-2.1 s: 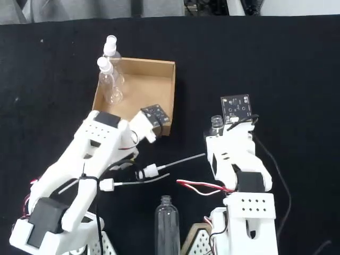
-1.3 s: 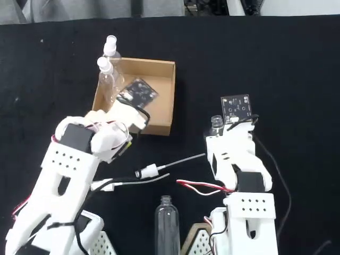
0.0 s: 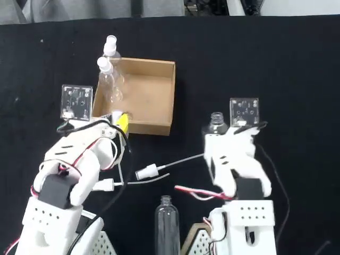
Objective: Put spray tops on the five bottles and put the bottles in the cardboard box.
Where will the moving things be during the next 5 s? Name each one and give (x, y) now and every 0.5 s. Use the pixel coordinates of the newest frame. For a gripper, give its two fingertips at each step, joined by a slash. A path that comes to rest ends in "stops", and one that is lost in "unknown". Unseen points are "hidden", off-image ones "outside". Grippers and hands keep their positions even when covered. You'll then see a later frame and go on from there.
clear plastic bottle: (216, 138) (211, 136) (211, 136) (202, 139) (190, 144) (181, 149) (179, 151) (179, 151) (179, 151) (179, 151) (176, 153)
white spray top with tube: (119, 139) (109, 134) (110, 130) (104, 123) (105, 120) (110, 116) (116, 113) (125, 115) (134, 122) (148, 129) (154, 134)
left gripper: (113, 113)/(126, 113) (96, 107)/(109, 104) (94, 105)/(106, 101) (79, 104)/(89, 99) (77, 103)/(86, 98) (81, 100)/(89, 94) (88, 98)/(96, 92) (98, 99)/(107, 94) (110, 105)/(120, 99) (131, 114)/(140, 108) (137, 119)/(149, 114)
right gripper: (203, 127)/(228, 126) (198, 126)/(224, 125) (198, 126)/(223, 125) (188, 132)/(213, 128) (174, 139)/(199, 131) (165, 145)/(187, 131) (162, 147)/(184, 130) (162, 147)/(183, 130) (162, 147)/(183, 130) (161, 148)/(182, 130) (158, 149)/(178, 131)

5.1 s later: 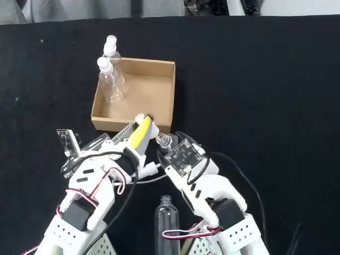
clear plastic bottle: (176, 153) (176, 153) (176, 153) (177, 152) (175, 148) (170, 147) (161, 152) (161, 157) (163, 157) (169, 152) (175, 147)
white spray top with tube: (156, 135) (159, 137) (162, 139) (164, 137) (166, 132) (164, 130) (157, 136) (165, 144) (166, 144) (172, 140) (177, 136)
white spray top with tube: (166, 166) (166, 166) (166, 166) (166, 166) (166, 166) (166, 166) (164, 165) (159, 161) stops
left gripper: (139, 120)/(150, 115) (139, 121)/(154, 116) (139, 121)/(157, 117) (126, 117)/(144, 110) (114, 113)/(132, 105) (117, 113)/(136, 108) (128, 115)/(148, 113) (140, 121)/(160, 123) (136, 121)/(156, 122) (112, 116)/(132, 114) (88, 111)/(109, 105)
right gripper: (158, 150)/(177, 132) (157, 150)/(177, 132) (156, 149)/(176, 133) (158, 147)/(179, 130) (158, 142)/(180, 128) (153, 141)/(177, 128) (146, 148)/(170, 133) (148, 153)/(171, 137) (150, 152)/(173, 137) (156, 146)/(179, 133) (162, 141)/(185, 129)

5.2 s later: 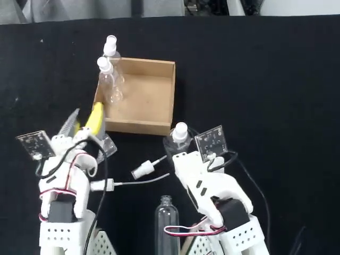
clear plastic bottle: (177, 145) (177, 145) (177, 145) (177, 145) (178, 140) (182, 127) (181, 110) (162, 97) (137, 95) (125, 95) (111, 96)
white spray top with tube: (180, 135) (180, 135) (180, 135) (180, 135) (180, 132) (186, 125) (189, 114) (169, 100) (139, 91) (124, 87) (109, 87)
left gripper: (79, 108)/(99, 102) (52, 118)/(71, 106) (45, 128)/(63, 115) (44, 131)/(54, 123) (44, 130)/(49, 126) stops
right gripper: (164, 138)/(188, 127) (164, 138)/(188, 127) (164, 138)/(188, 127) (164, 139)/(187, 128) (165, 134)/(189, 122) (168, 125)/(194, 112) (168, 111)/(196, 96) (149, 99)/(175, 82) (122, 95)/(146, 79) (110, 93)/(133, 78) (95, 94)/(118, 80)

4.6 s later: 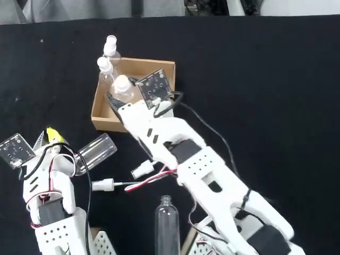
clear plastic bottle: (123, 95) (108, 97) (108, 100) (108, 102) (108, 102) (110, 103) stops
white spray top with tube: (122, 87) (106, 88) (105, 90) (104, 91) (104, 90) (106, 90) stops
left gripper: (44, 130)/(48, 127) (44, 130)/(48, 127) (44, 130)/(48, 127) (44, 130)/(48, 127) (44, 130)/(48, 127) (44, 130)/(48, 127) (44, 130)/(48, 127) (44, 130)/(48, 127) (43, 131)/(47, 127) (36, 133)/(40, 129) (24, 137)/(28, 133)
right gripper: (108, 92)/(131, 78) (92, 95)/(115, 80) (92, 98)/(115, 85) (91, 100)/(115, 88) (93, 102)/(116, 91) (95, 106)/(119, 93) (98, 108)/(122, 95) (100, 112)/(126, 96) (106, 118)/(131, 100) (116, 123)/(139, 104) (123, 132)/(146, 113)

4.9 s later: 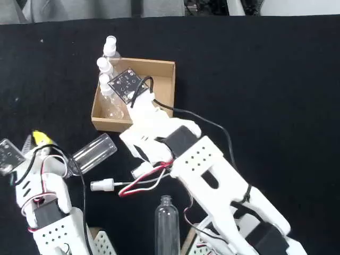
clear plastic bottle: (91, 155) (91, 155) (91, 155) (91, 155) (91, 155) (91, 155) (91, 156) (91, 159) (91, 162) (92, 162) (94, 157)
left gripper: (30, 134)/(34, 131) (1, 146)/(5, 141) (0, 148)/(2, 143) (0, 150)/(0, 146) (0, 153)/(0, 148) (0, 154)/(0, 149) outside outside outside outside outside
right gripper: (123, 130)/(147, 112) (121, 139)/(143, 119) (110, 156)/(124, 131) (99, 173)/(105, 143) (95, 172)/(99, 142) (93, 171)/(94, 142) (93, 171)/(92, 144) (93, 173)/(92, 147) (94, 174)/(93, 150) (94, 173)/(94, 150) (95, 168)/(95, 146)

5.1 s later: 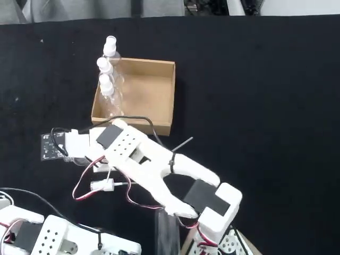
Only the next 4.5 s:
clear plastic bottle: (95, 156) (100, 160) (118, 162) (142, 160) (172, 149) (200, 139) (208, 140) (210, 145) (212, 149) (212, 151)
right gripper: (96, 167)/(96, 146) (101, 171)/(101, 149) (117, 173)/(118, 151) (137, 170)/(144, 149) (163, 157)/(178, 140) (189, 143)/(209, 131) (197, 144)/(218, 135) (199, 148)/(221, 141) (201, 150)/(222, 145) (201, 151)/(223, 148)

